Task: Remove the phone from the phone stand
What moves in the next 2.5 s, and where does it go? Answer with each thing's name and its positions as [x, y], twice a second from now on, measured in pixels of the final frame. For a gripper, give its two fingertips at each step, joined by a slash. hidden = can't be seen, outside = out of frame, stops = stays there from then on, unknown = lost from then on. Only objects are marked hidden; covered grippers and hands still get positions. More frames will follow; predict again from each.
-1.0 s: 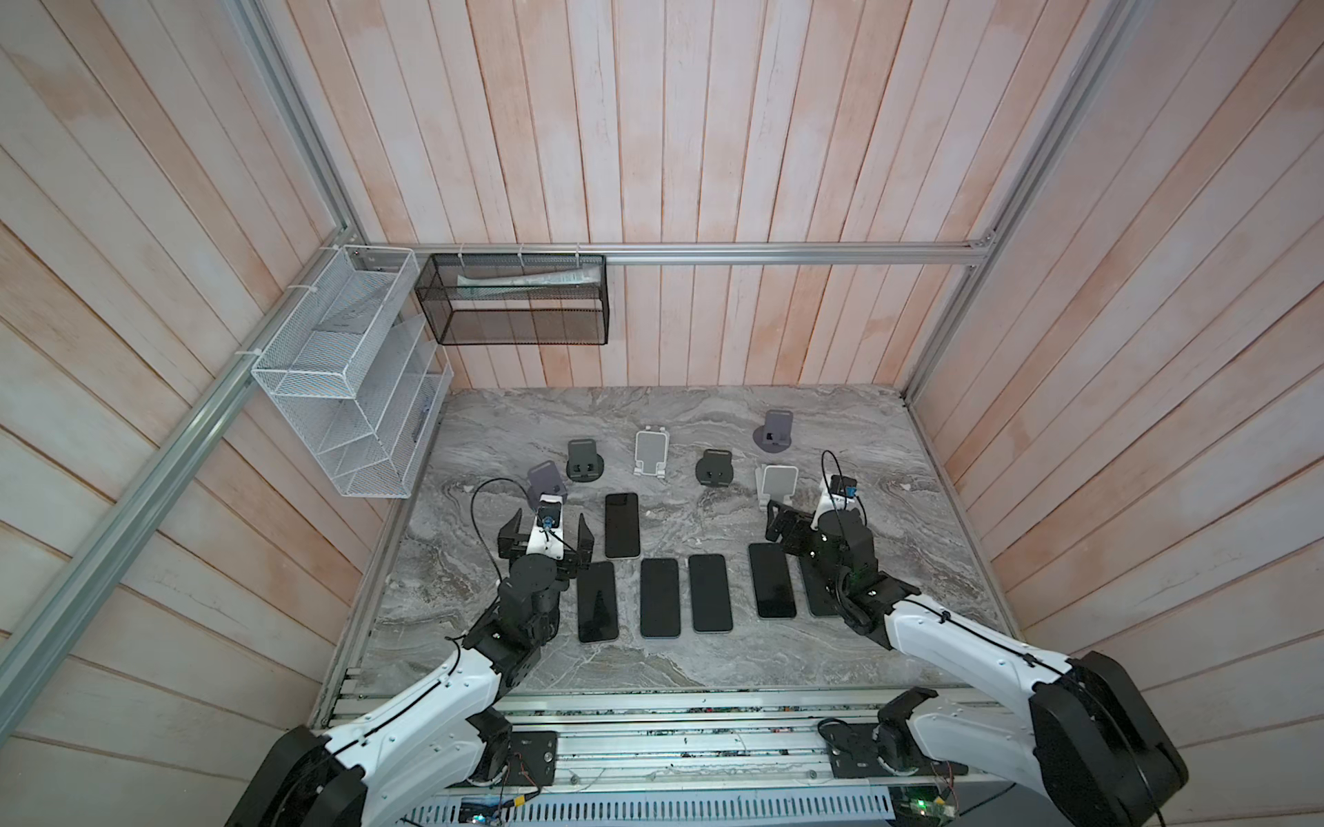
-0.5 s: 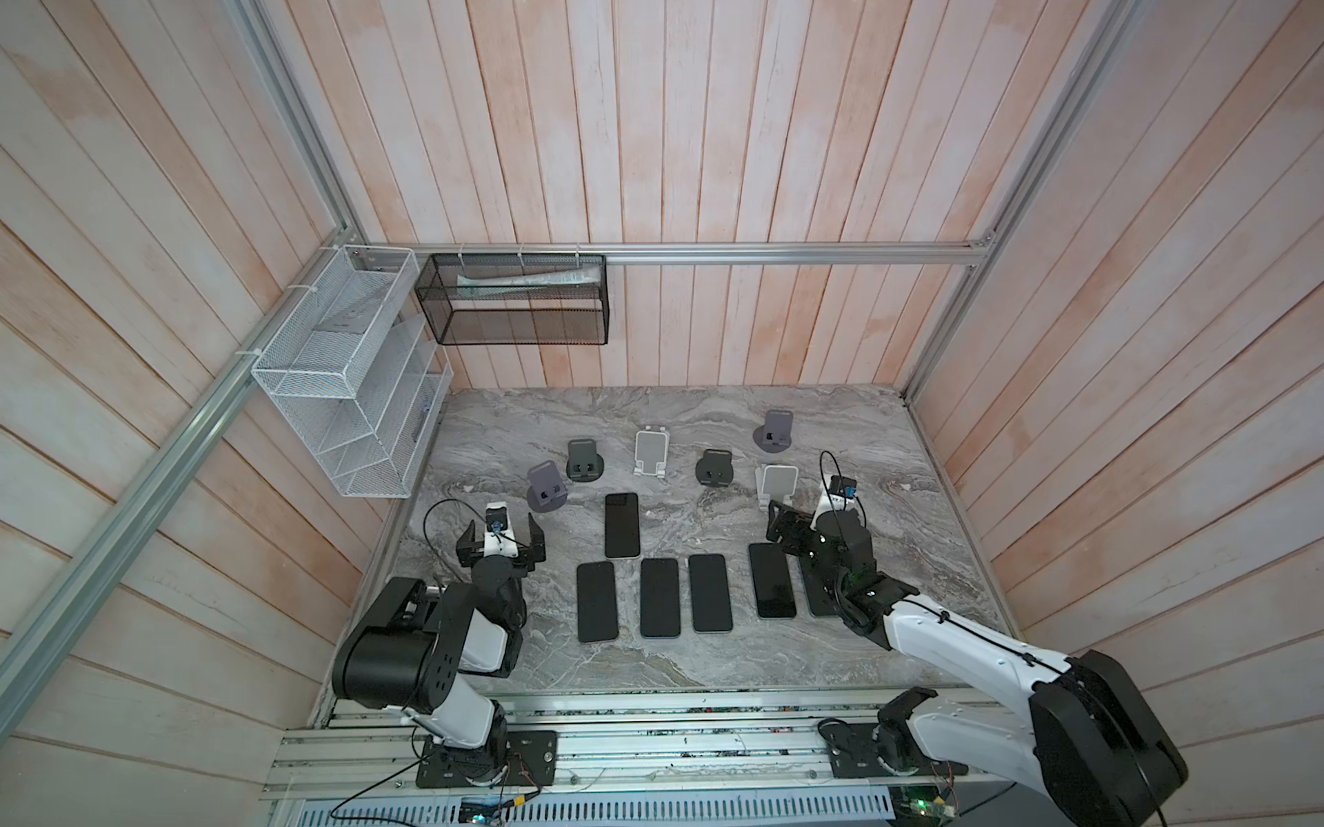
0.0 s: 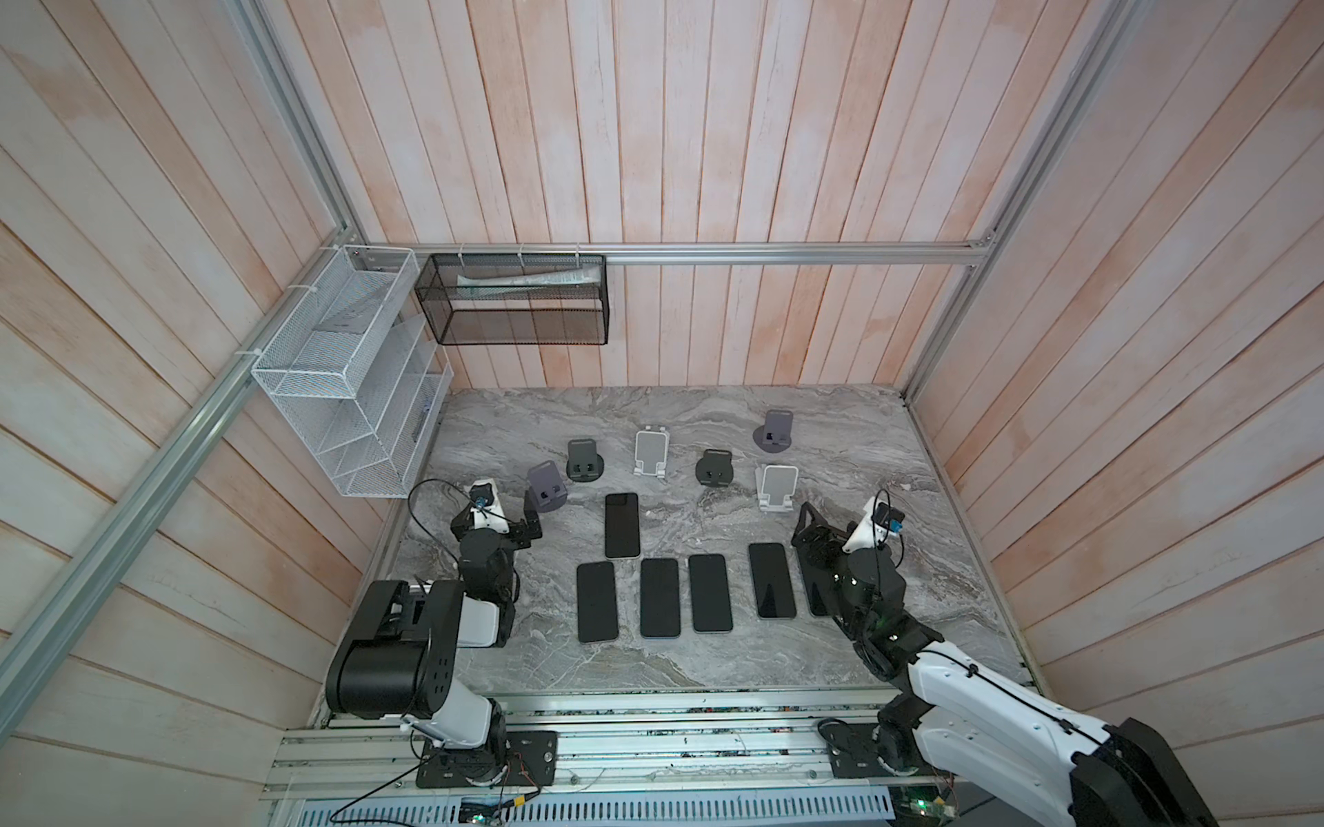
right gripper: [805, 502]/[867, 498] [835, 506]/[900, 516] [845, 503]/[913, 512] [842, 504]/[906, 505] [852, 494]/[916, 500] [852, 496]/[916, 502]

